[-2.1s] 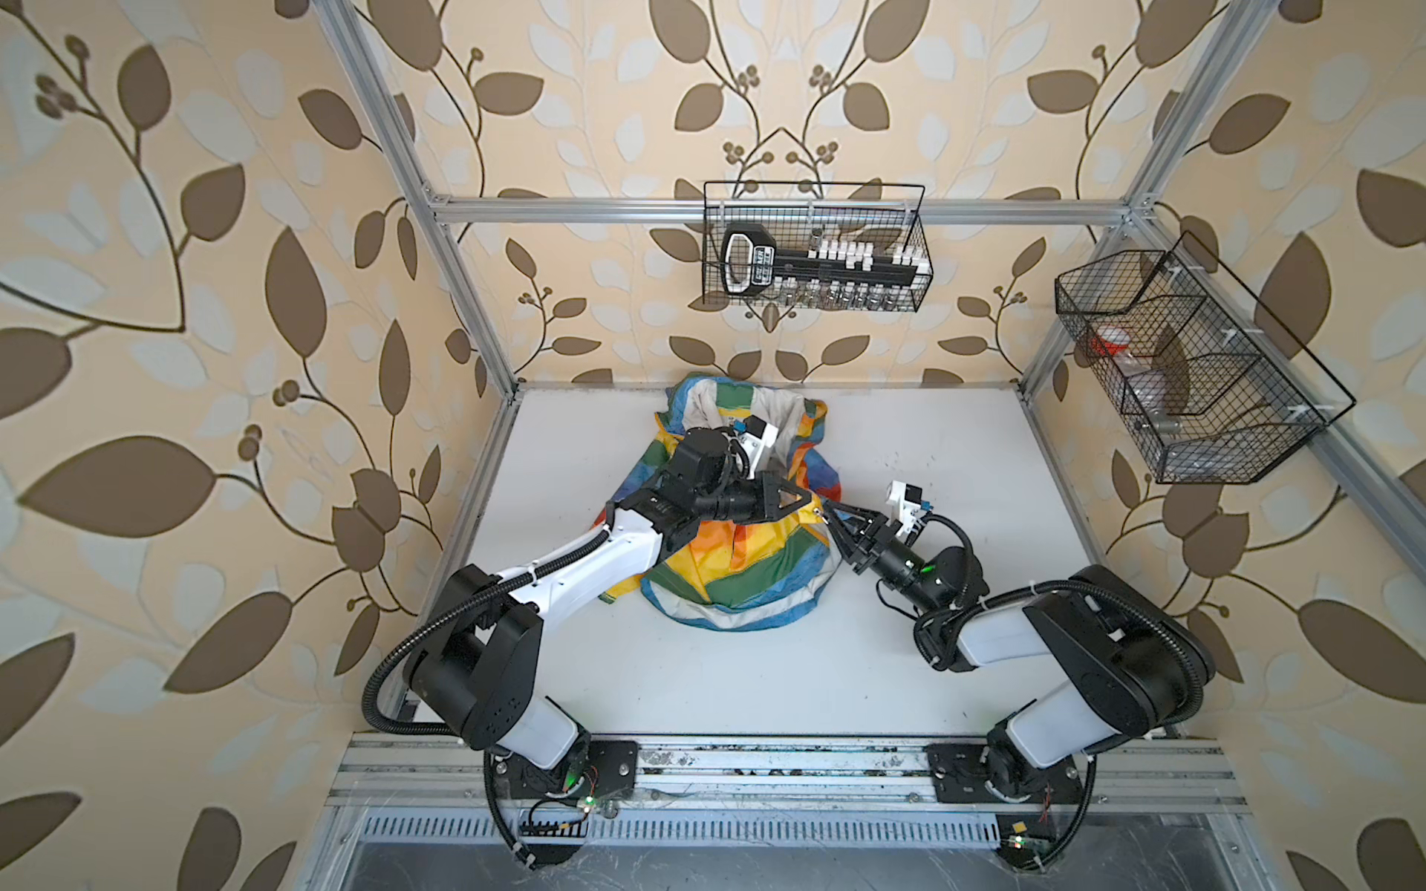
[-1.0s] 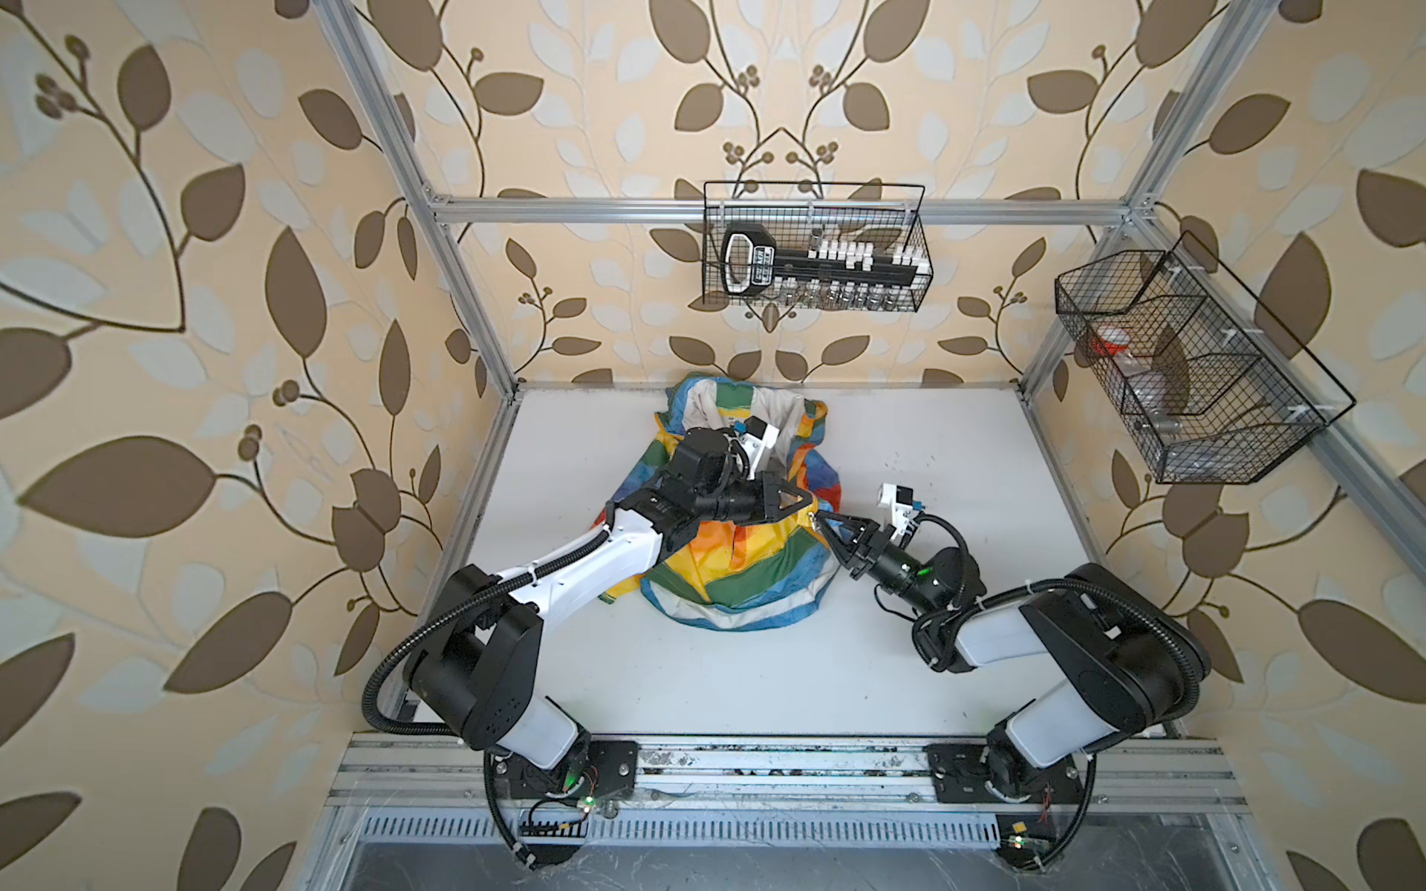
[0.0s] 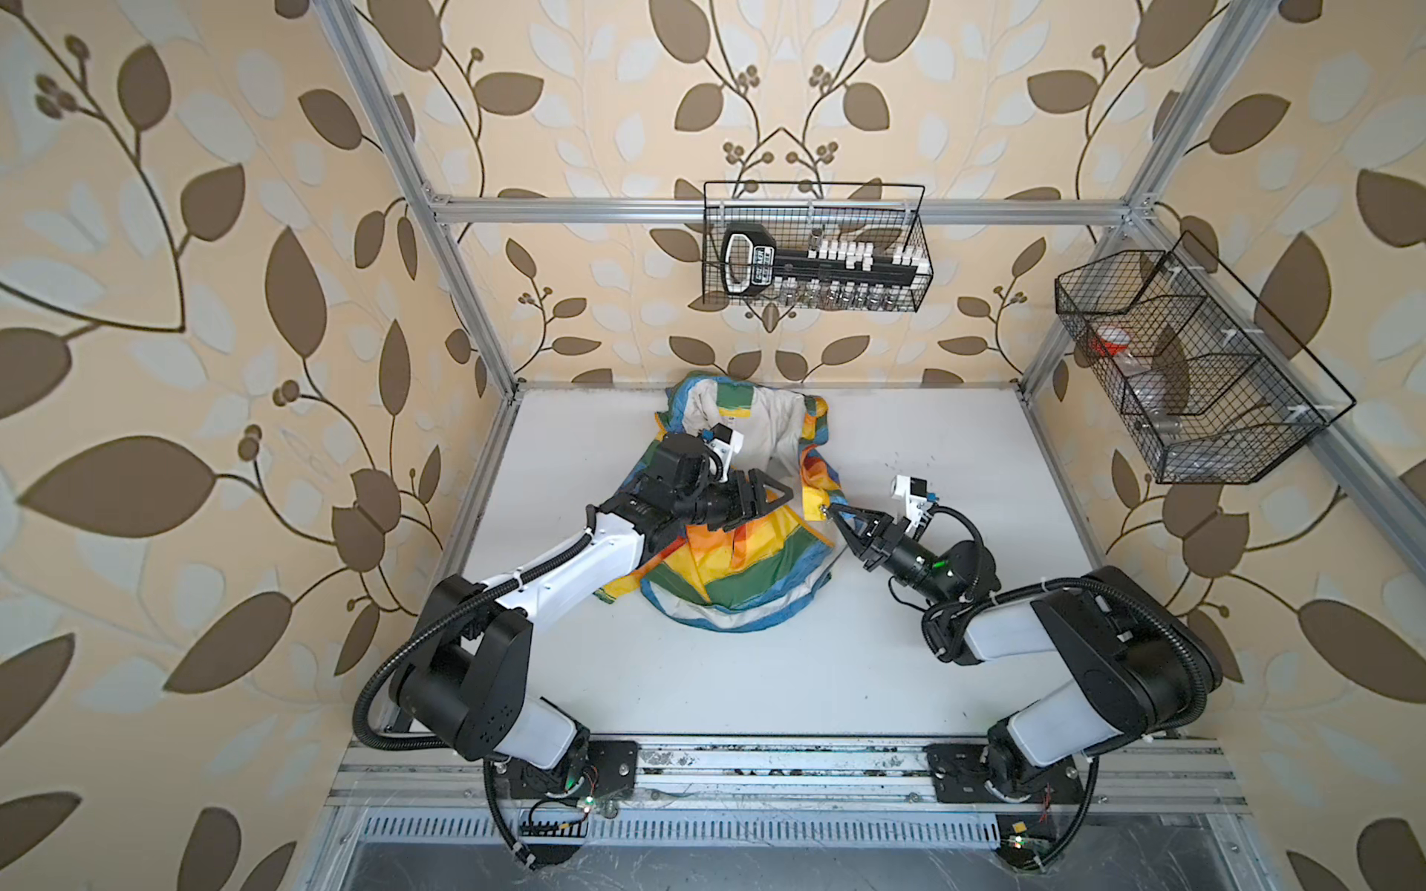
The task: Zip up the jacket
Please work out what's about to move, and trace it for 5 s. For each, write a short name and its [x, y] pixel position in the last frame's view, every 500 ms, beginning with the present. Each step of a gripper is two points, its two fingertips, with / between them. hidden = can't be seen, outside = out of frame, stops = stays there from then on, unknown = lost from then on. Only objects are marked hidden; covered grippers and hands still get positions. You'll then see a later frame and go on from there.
robot's left gripper: [768, 505]/[793, 494] [760, 597]/[786, 574] [796, 609]/[819, 582] [829, 587]/[846, 563] [828, 561]/[841, 540] [827, 557]/[835, 544] [816, 558]/[823, 544] [821, 553]/[825, 545] [821, 549]/[827, 537] stops
robot's right gripper: [831, 508]/[831, 508] [854, 549]/[854, 549] [877, 562]/[877, 562] stops

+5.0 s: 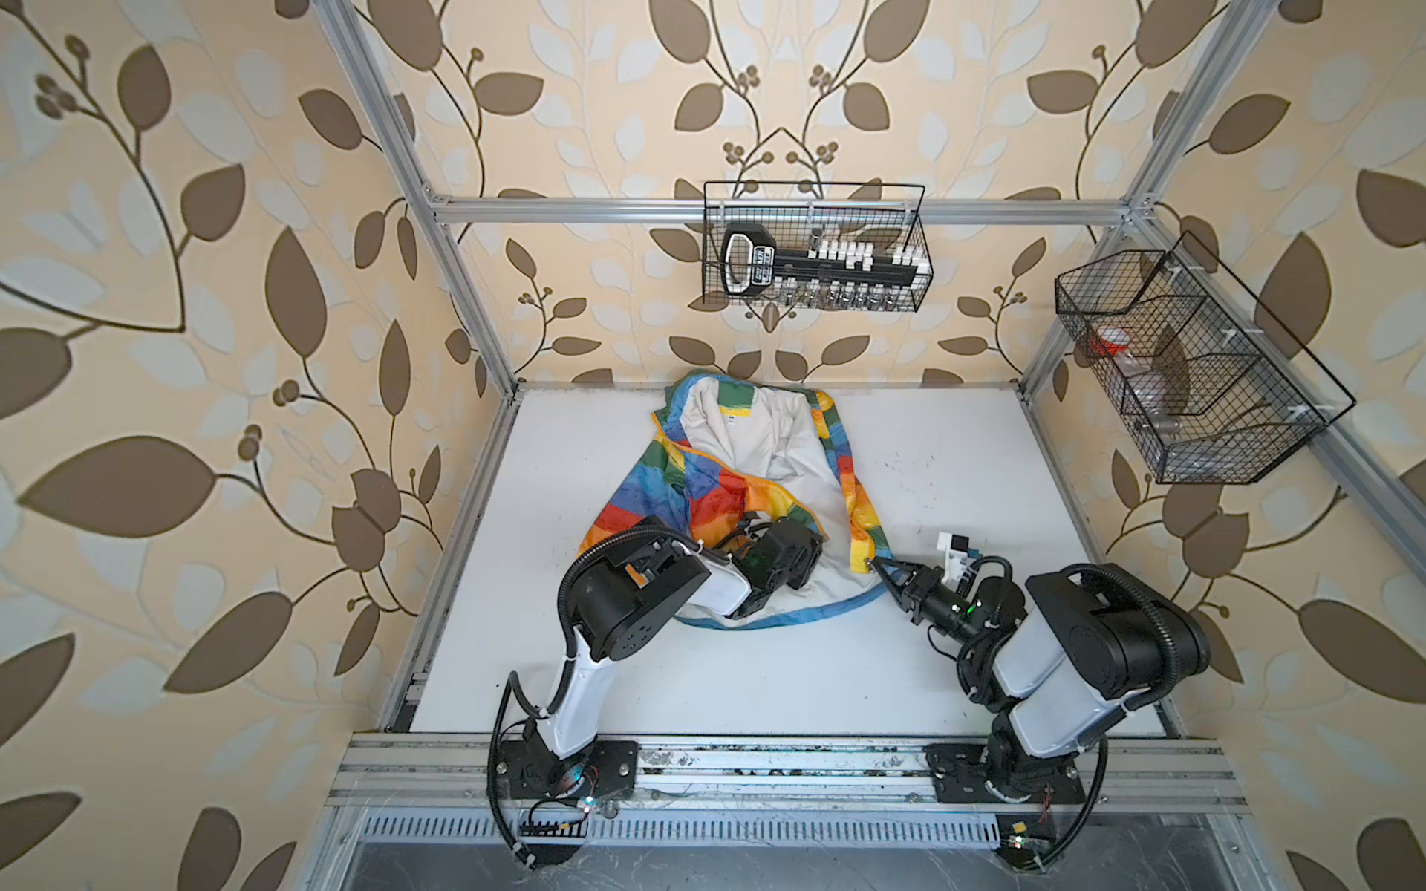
robot's left gripper: [819, 538]/[820, 537] [810, 567]/[811, 565] [776, 612]/[777, 610] [766, 608]/[768, 607] [764, 604]/[766, 603] [761, 605]/[771, 596] [763, 605]/[781, 585] [764, 601]/[778, 586] [776, 585]/[789, 573] [779, 585]/[788, 577] [789, 581]/[794, 576]
robot's right gripper: [874, 562]/[874, 563] [863, 571]/[863, 572] [847, 588]/[847, 589] [833, 592]/[834, 593] [807, 601]/[808, 601] [800, 604]/[801, 604] stops

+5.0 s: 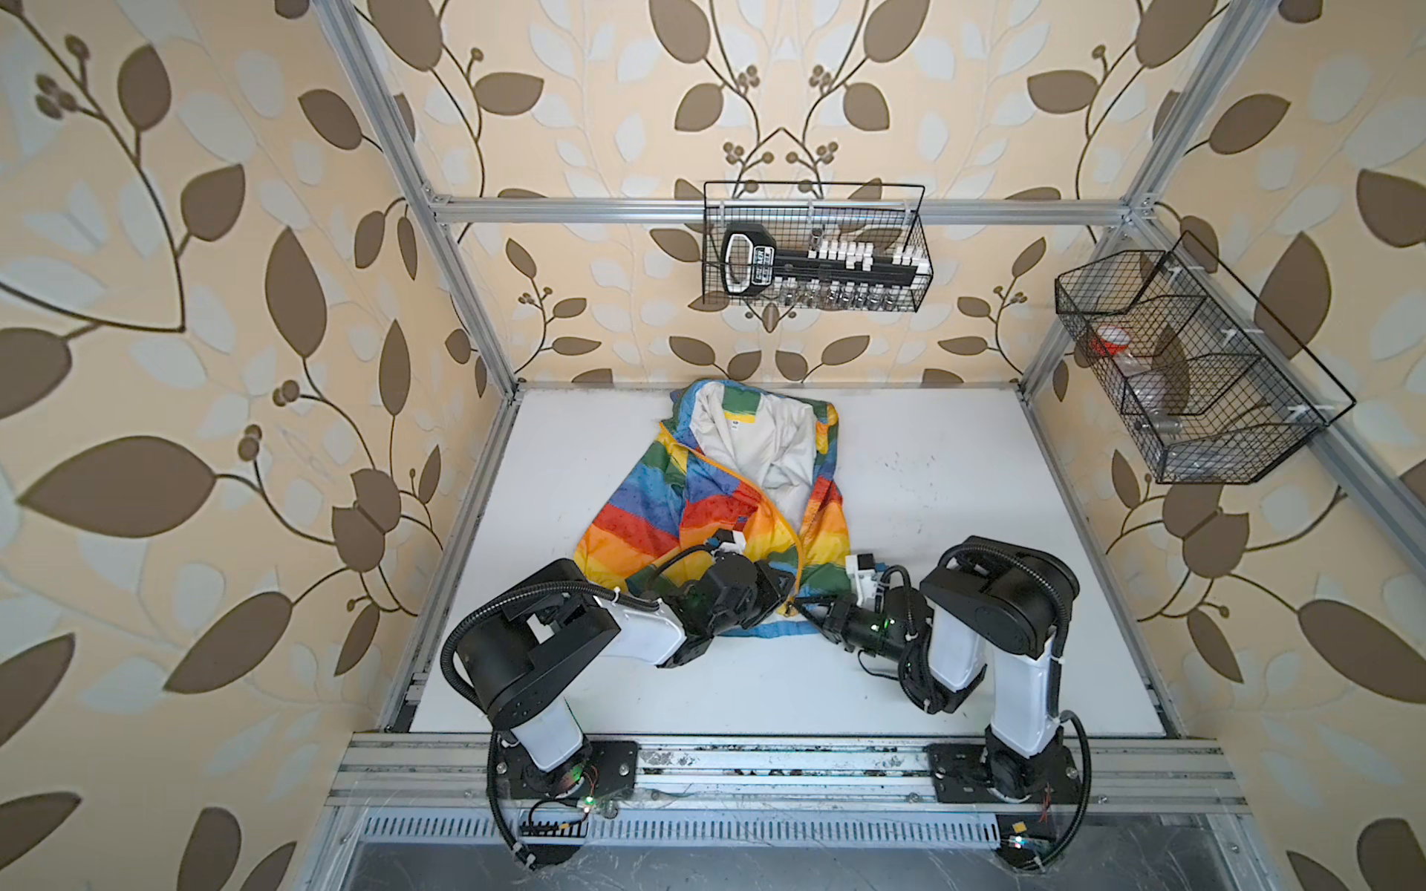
rainbow striped jacket: [722, 517] [722, 515] [722, 515] [722, 515] [724, 517] [735, 513] [738, 510] [739, 513] [744, 519] [753, 530] [769, 546]
robot's left gripper: [789, 581]/[794, 576] [793, 585]/[800, 578] [795, 588]/[799, 583] [799, 584]/[800, 583] [782, 551]/[783, 550] [741, 508]/[743, 507] [710, 503]/[712, 503] [753, 469]/[755, 469] [791, 448]/[792, 448] [783, 436]/[784, 436] [789, 409]/[790, 410]
robot's right gripper: [796, 605]/[797, 605] [796, 605]/[797, 605] [796, 605]/[797, 605] [796, 605]/[796, 605] [825, 588]/[825, 588] [837, 546]/[837, 547] [865, 537]/[866, 537] [858, 489]/[859, 489] [857, 468]/[857, 468] [883, 442]/[882, 442] [874, 431]/[873, 430]

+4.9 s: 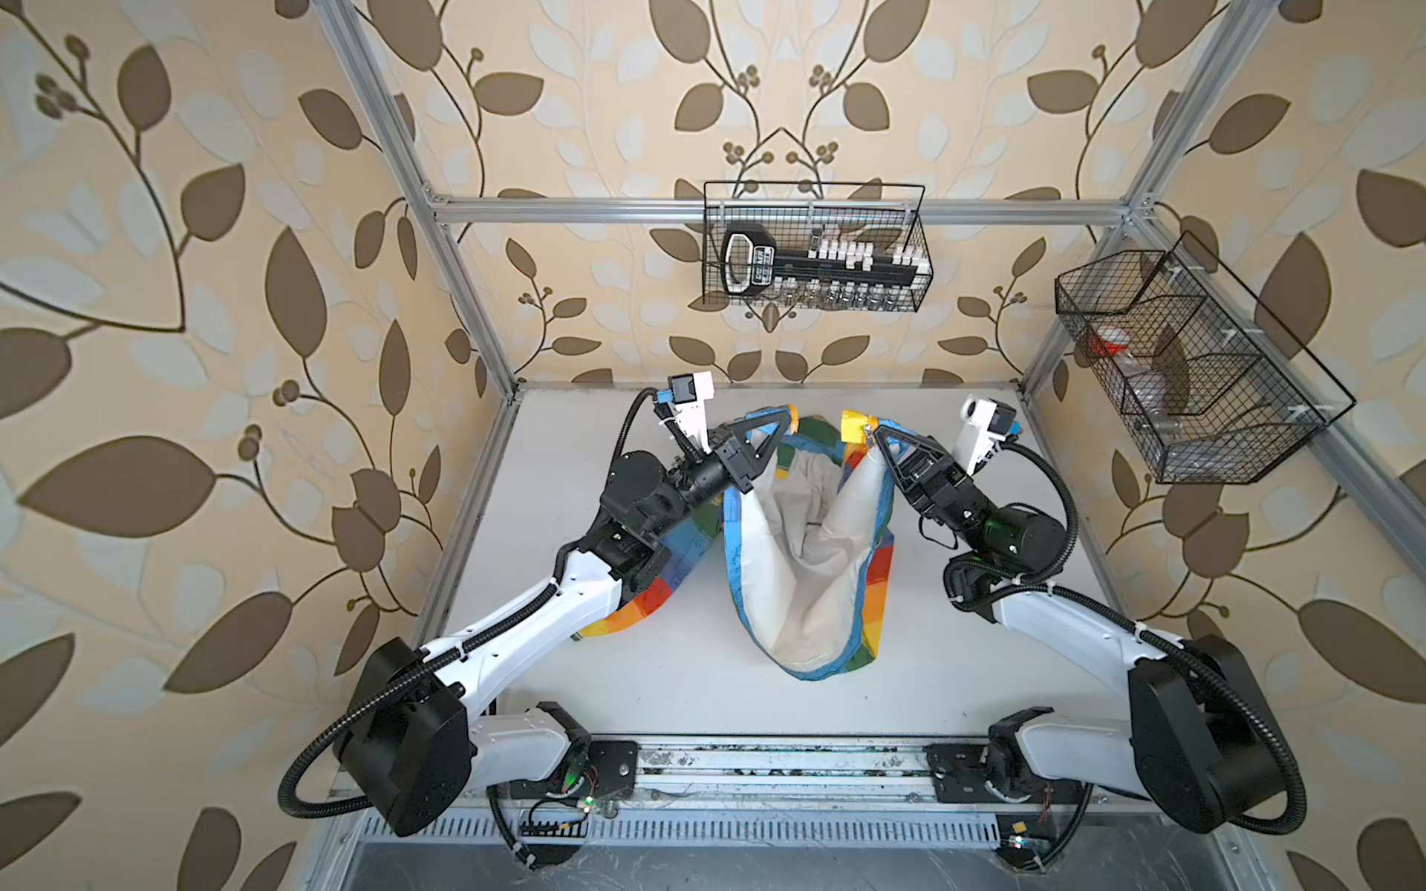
robot's left gripper: [787, 415]/[788, 416] [810, 406]/[811, 407] stops
robot's right gripper: [877, 429]/[877, 429] [859, 431]/[859, 431] [852, 429]/[851, 428] stops

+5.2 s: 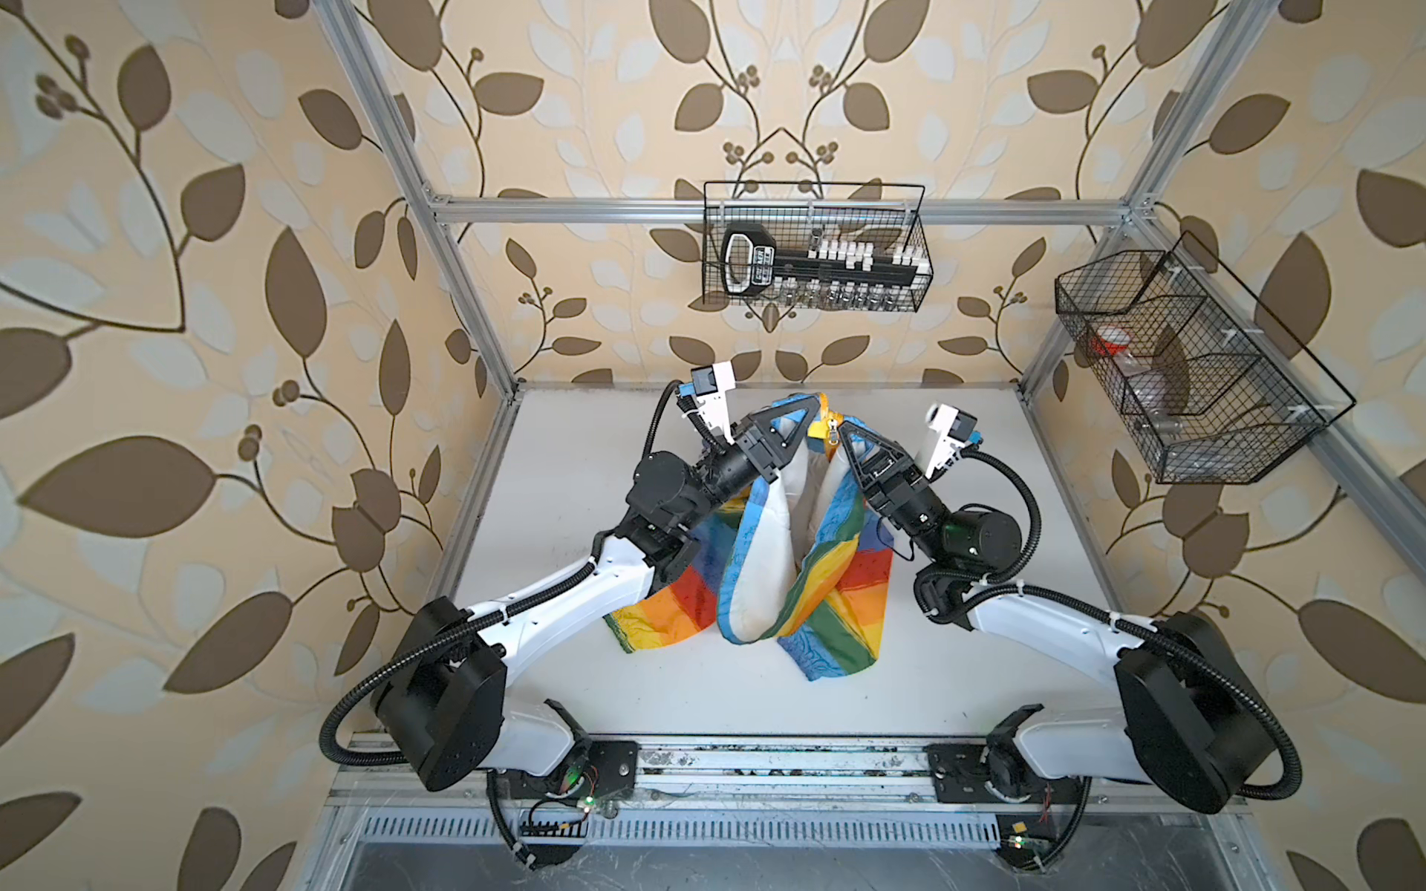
robot's left gripper: [816, 401]/[816, 402] [818, 403]/[819, 403] [818, 402]/[818, 402] [820, 403]/[821, 404] [824, 413]/[825, 413] [825, 416]/[826, 416] [818, 421]/[819, 421] [797, 448]/[798, 447] [776, 457]/[777, 456] [768, 465]/[769, 464] [772, 488]/[773, 487]
robot's right gripper: [842, 425]/[842, 425] [839, 426]/[839, 426] [841, 424]/[840, 423] [842, 419]/[841, 418] [846, 416]/[845, 415] [846, 411]/[846, 411] [837, 409]/[836, 409] [856, 442]/[857, 445] [868, 468]/[883, 463] [821, 511]/[842, 485] [779, 536]/[797, 506]

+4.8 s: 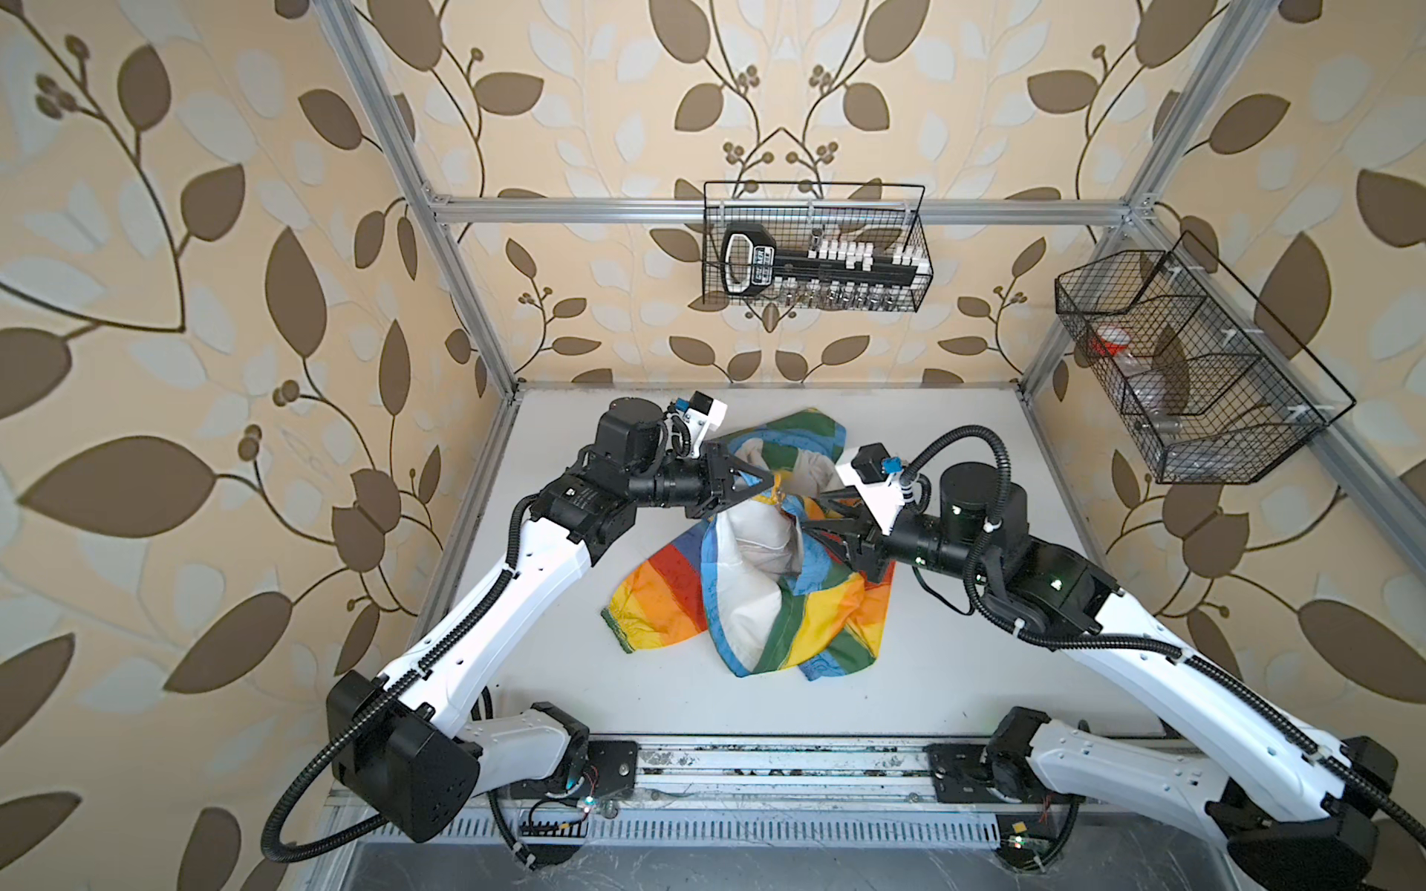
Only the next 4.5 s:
robot's right gripper: [802, 525]/[817, 501] [776, 532]/[793, 504] [775, 524]/[791, 500] [775, 513]/[788, 495] stops

